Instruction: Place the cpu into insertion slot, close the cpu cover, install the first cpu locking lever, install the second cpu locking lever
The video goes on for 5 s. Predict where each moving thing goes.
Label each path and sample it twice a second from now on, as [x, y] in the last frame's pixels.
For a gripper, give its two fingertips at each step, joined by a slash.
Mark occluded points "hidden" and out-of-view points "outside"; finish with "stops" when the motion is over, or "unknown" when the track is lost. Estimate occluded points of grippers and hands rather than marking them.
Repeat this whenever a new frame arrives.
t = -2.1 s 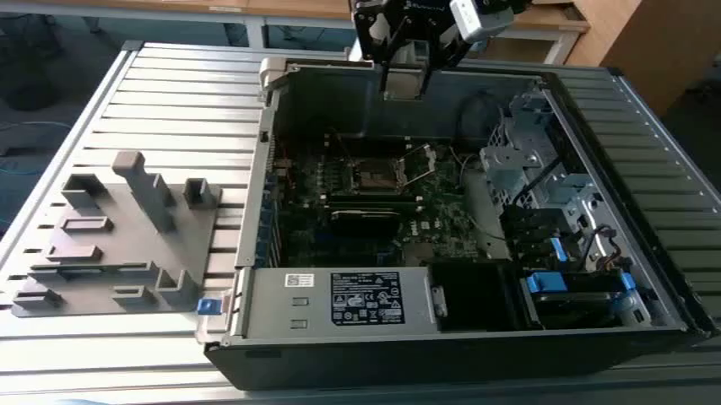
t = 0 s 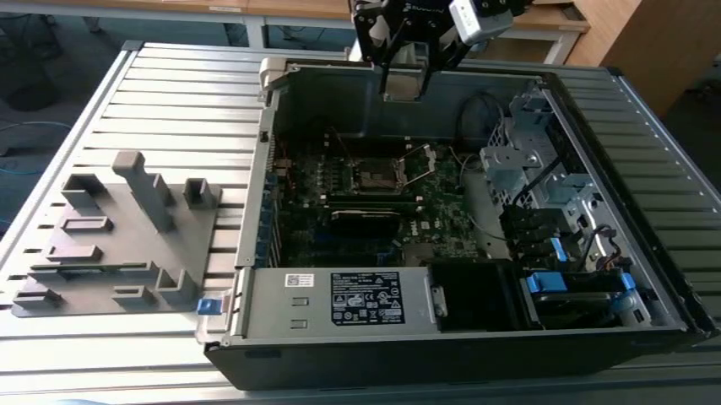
silver CPU chip: [402, 85] [402, 87] [402, 88] [402, 89] [402, 90] [401, 92] [401, 95] [400, 99] [399, 102] [398, 106] [398, 109]
gripper: [418, 97]/[385, 96] [418, 98]/[385, 97] [418, 98]/[385, 98] [418, 99]/[385, 99] [418, 100]/[385, 99] [417, 103]/[385, 102] [416, 106]/[384, 105] [416, 107]/[384, 107] [415, 111]/[384, 110] [414, 115]/[383, 114] [414, 117]/[383, 117]

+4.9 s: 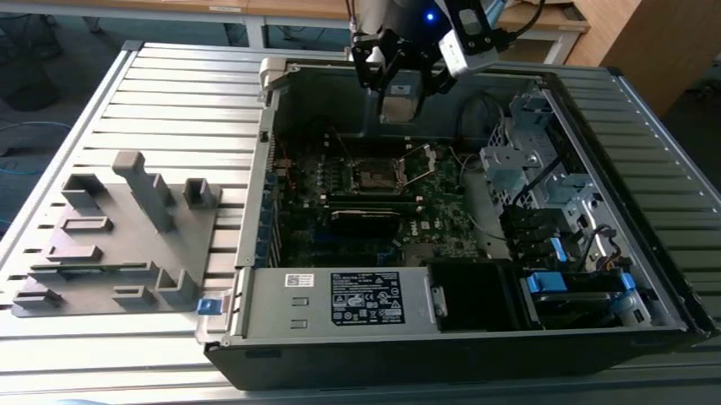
silver CPU chip: [398, 109] [398, 110] [397, 112] [397, 113] [397, 114] [397, 114] [396, 117] [395, 120] [394, 122] stops
gripper: [414, 117]/[383, 116] [414, 117]/[383, 117] [413, 120]/[382, 119] [413, 120]/[382, 119] [413, 121]/[382, 121] [413, 121]/[382, 121] [413, 123]/[382, 123] [412, 126]/[382, 126] [411, 128]/[381, 128] stops

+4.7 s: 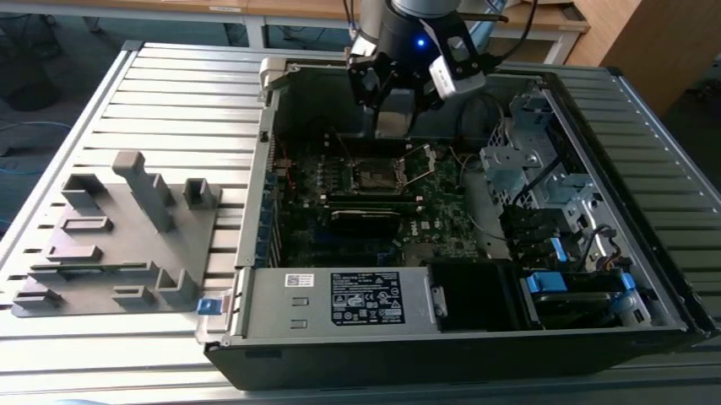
silver CPU chip: [392, 125] [392, 128] [391, 131] [391, 133] [390, 134] [389, 137] stops
gripper: [409, 131]/[379, 130] [408, 134]/[378, 134] [407, 138]/[378, 137] [407, 138]/[378, 138] [405, 139]/[376, 139] [404, 142]/[376, 142] stops

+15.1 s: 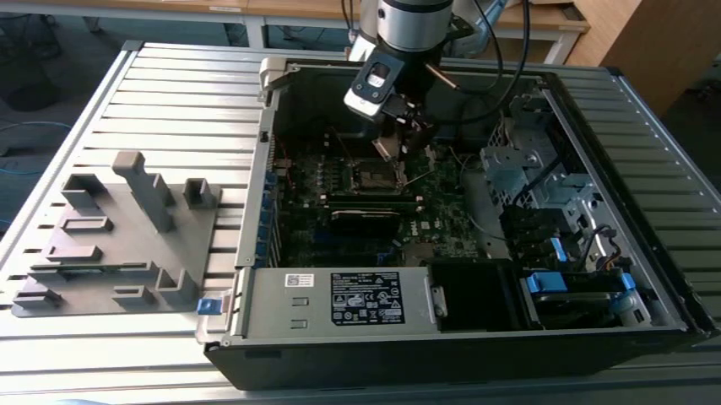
gripper: [406, 161]/[392, 142] [406, 161]/[392, 142] [404, 162]/[392, 142] [403, 163]/[393, 143] [402, 164]/[394, 143] [401, 165]/[395, 144] [399, 166]/[395, 145] [395, 166]/[392, 145] stops

